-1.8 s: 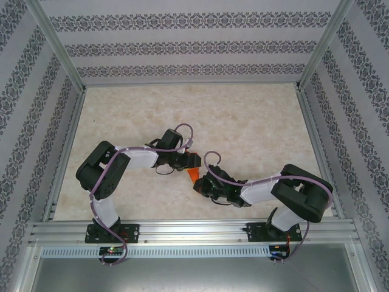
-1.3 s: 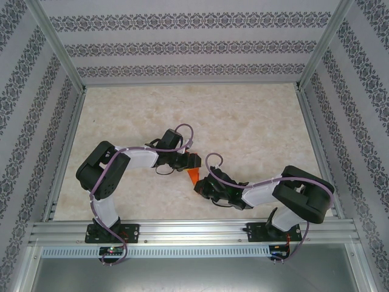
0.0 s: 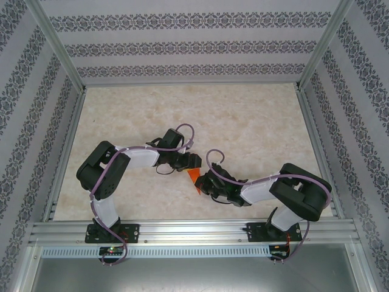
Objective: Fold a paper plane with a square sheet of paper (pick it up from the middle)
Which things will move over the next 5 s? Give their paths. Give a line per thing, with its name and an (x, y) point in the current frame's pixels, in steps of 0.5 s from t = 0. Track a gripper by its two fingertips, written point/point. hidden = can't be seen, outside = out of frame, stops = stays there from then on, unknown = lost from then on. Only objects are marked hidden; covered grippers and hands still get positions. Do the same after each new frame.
robot's left gripper: (192, 168)/(201, 166) (188, 163)/(197, 161) (184, 157)/(193, 154) (179, 144)/(188, 141) (194, 164)/(200, 163) (192, 171)/(198, 169) stops
robot's right gripper: (196, 184)/(196, 184) (195, 185)/(195, 185) (194, 185)/(195, 185) (194, 185)/(194, 185) (192, 185)/(192, 185) (194, 185)/(194, 185) (189, 184)/(189, 184) (192, 189)/(192, 189) (194, 196)/(194, 197) (198, 190)/(200, 191) (188, 182)/(189, 182)

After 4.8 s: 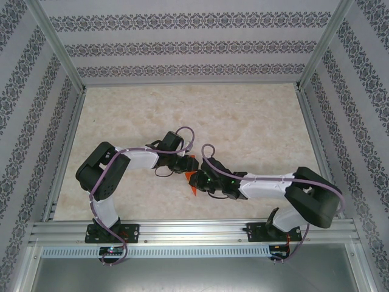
orange paper plane: (190, 170) (190, 170) (189, 170) (188, 170) (188, 171) (188, 171) (186, 172) (184, 173) stops
robot's left gripper: (192, 171)/(198, 169) (192, 170)/(198, 169) (186, 165)/(193, 163) (172, 148)/(180, 145) (172, 159)/(187, 160) (173, 162)/(187, 164) (172, 165)/(178, 166) (171, 167)/(175, 168) stops
robot's right gripper: (190, 182)/(190, 183) (189, 184)/(189, 184) (189, 185)/(189, 185) (186, 180)/(189, 181) (205, 172)/(210, 174) (197, 174)/(203, 177) (188, 174)/(195, 176) (182, 175)/(190, 177) (181, 178)/(189, 179) (180, 180)/(188, 181) (183, 178)/(185, 178)

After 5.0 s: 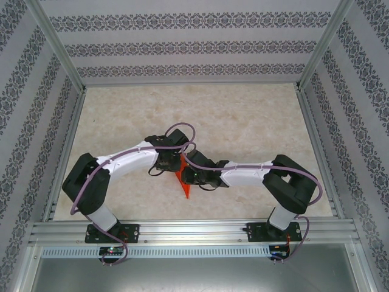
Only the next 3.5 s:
orange paper plane: (182, 173) (196, 156) (201, 159) (200, 160) (201, 160) stops
robot's left gripper: (169, 167)/(173, 168) (147, 156)/(155, 154) (140, 162)/(148, 160) (138, 163)/(146, 161) (124, 157)/(141, 152) (94, 148)/(117, 140) (105, 141)/(127, 137) (116, 135)/(137, 135)
robot's right gripper: (183, 178)/(185, 178) (197, 159)/(198, 160) (201, 165)/(205, 165) (199, 165)/(206, 166) (208, 135)/(225, 136) (264, 137)/(286, 142) (260, 131)/(281, 133) (258, 128)/(279, 130)

